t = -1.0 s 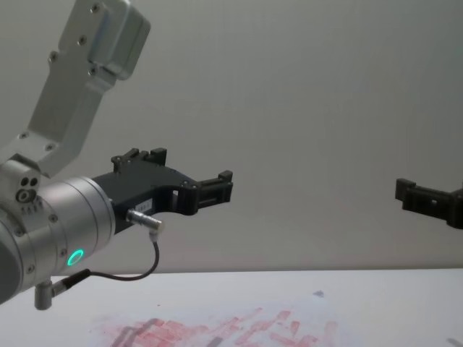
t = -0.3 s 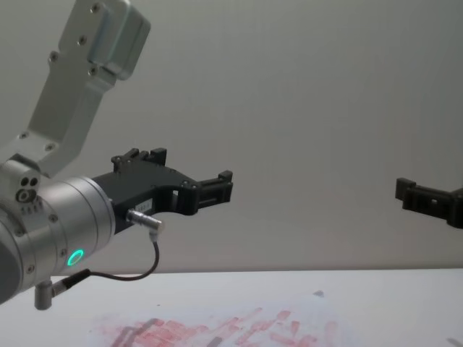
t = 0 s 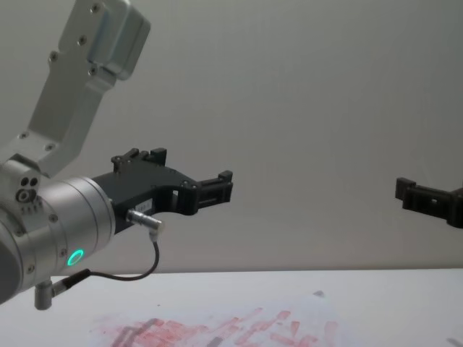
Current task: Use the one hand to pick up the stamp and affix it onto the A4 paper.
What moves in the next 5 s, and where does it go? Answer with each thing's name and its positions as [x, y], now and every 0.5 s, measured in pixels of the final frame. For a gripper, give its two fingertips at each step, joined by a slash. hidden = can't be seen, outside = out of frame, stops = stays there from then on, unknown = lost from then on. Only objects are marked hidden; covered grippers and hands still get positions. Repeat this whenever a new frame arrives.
wooden stamp: hidden hidden hidden hidden hidden hidden hidden hidden hidden [447, 283] [384, 276]
right gripper: [402, 187]/[462, 171] [407, 196]/[462, 179] outside outside outside outside outside outside outside [431, 280]/[454, 273] [370, 273]/[393, 267]

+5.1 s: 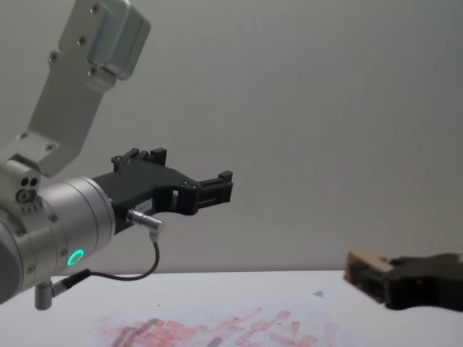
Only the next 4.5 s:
wooden stamp: [368, 275] [328, 324] [320, 336] [317, 331] [338, 261] [399, 239] [462, 291] hidden hidden hidden
right gripper: [354, 271]/[378, 265] [316, 322]/[339, 316] [308, 336]/[331, 331] [306, 332]/[330, 328] [326, 260]/[349, 255] [387, 236]/[411, 231] outside outside outside outside

